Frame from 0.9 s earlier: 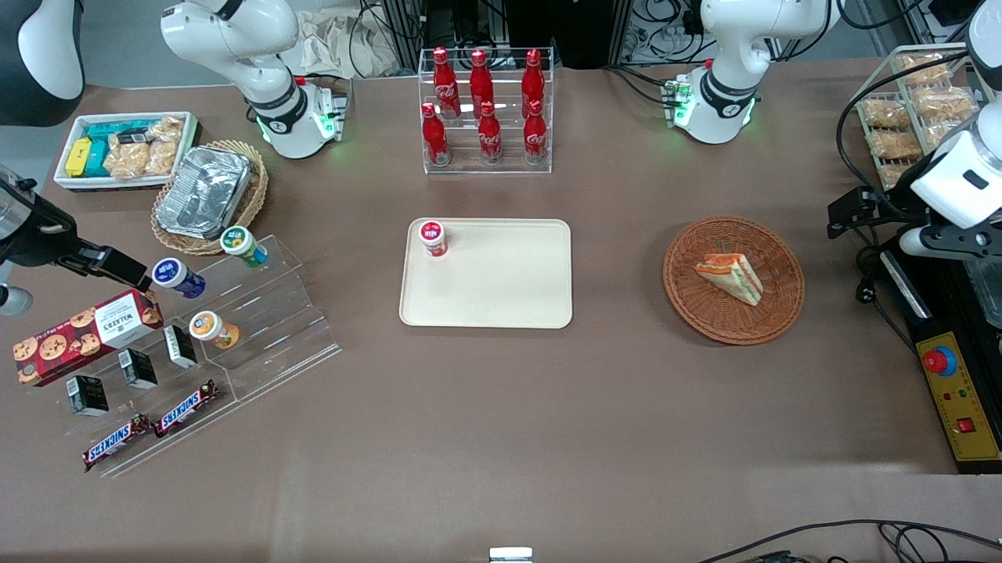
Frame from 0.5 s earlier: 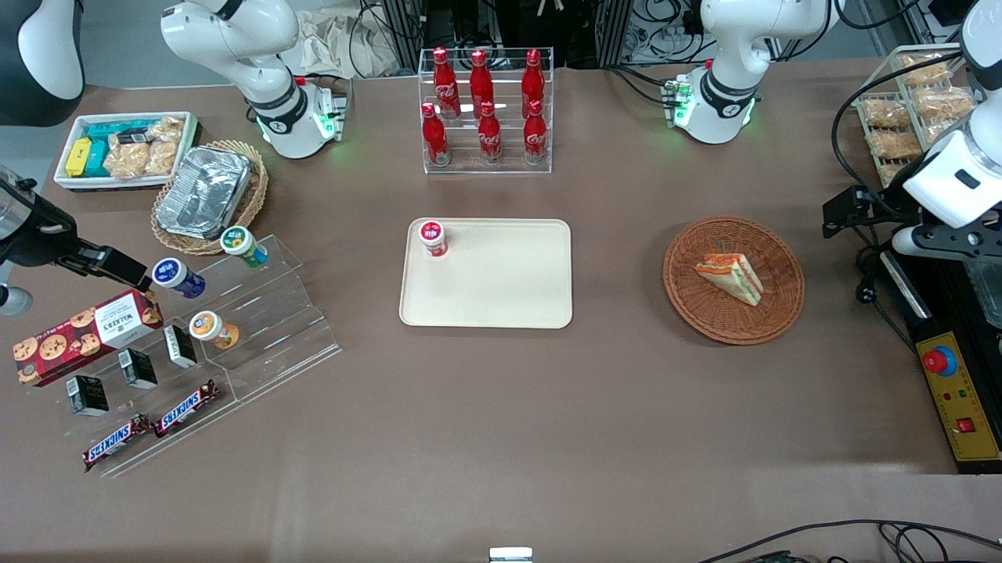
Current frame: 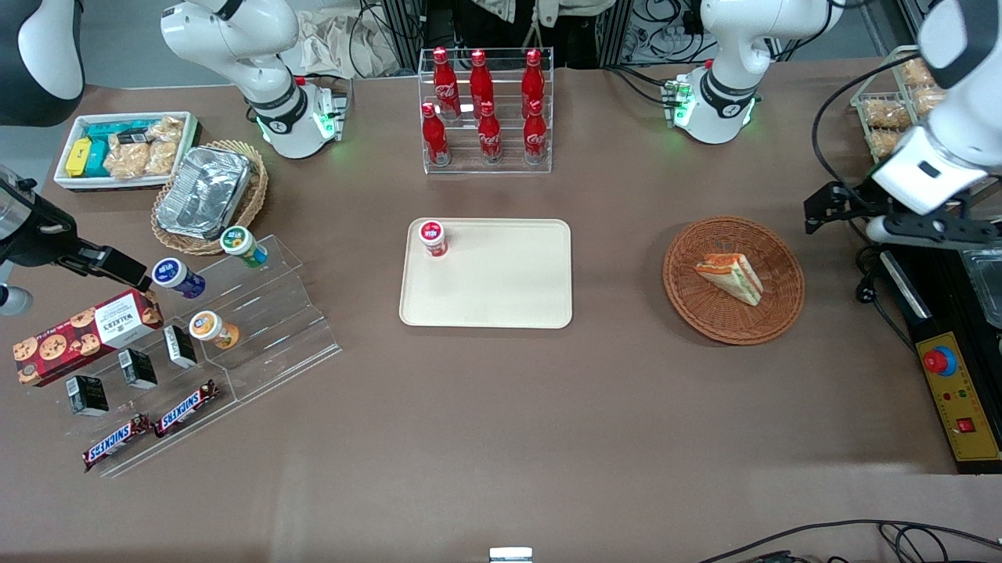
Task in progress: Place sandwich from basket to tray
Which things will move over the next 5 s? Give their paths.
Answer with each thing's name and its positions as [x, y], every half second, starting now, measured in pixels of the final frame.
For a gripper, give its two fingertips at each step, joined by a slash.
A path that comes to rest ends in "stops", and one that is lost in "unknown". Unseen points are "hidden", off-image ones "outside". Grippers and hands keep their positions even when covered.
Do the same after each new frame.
wrapped triangular sandwich: [731, 278] [731, 278] [731, 278] [731, 278] [731, 279] [730, 281] [755, 271] [791, 254] [765, 244] [676, 249] [601, 272]
gripper: [808, 229]/[866, 234] [783, 216]/[830, 208] [754, 252]/[786, 224] [729, 270]/[752, 240] [726, 277]/[748, 247] [727, 285]/[742, 261] [754, 276]/[759, 267] [806, 247]/[812, 241] [771, 227]/[779, 224] [666, 226]/[674, 225] [589, 250]/[597, 249]

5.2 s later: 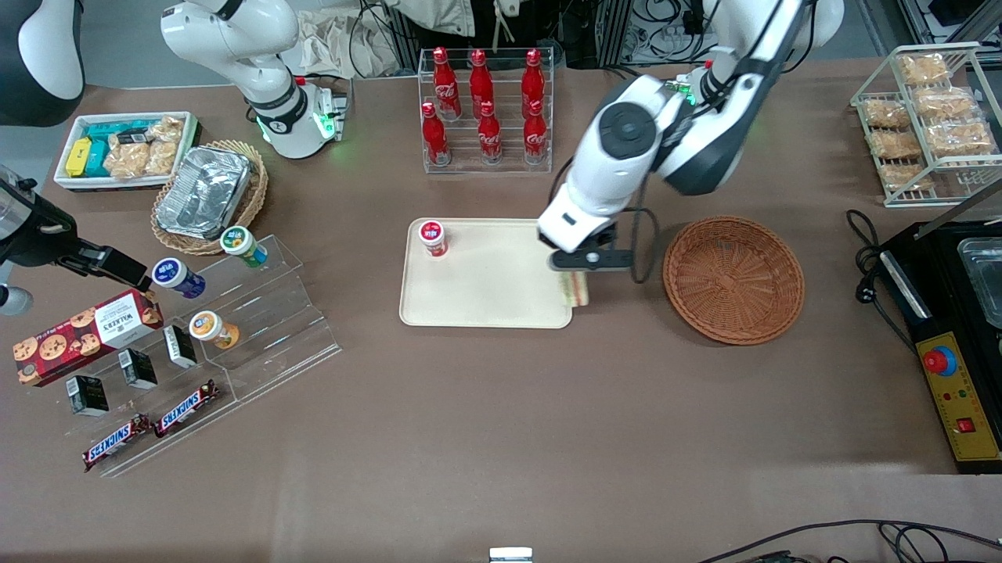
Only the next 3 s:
wrapped triangular sandwich: [575, 280] [562, 280] [550, 280] stops
gripper: [561, 254]/[568, 253] [535, 261]/[541, 261] [535, 262]/[541, 262] [534, 267]/[554, 267] [562, 266]/[609, 260] [688, 280]/[742, 267] [799, 249]/[858, 244]

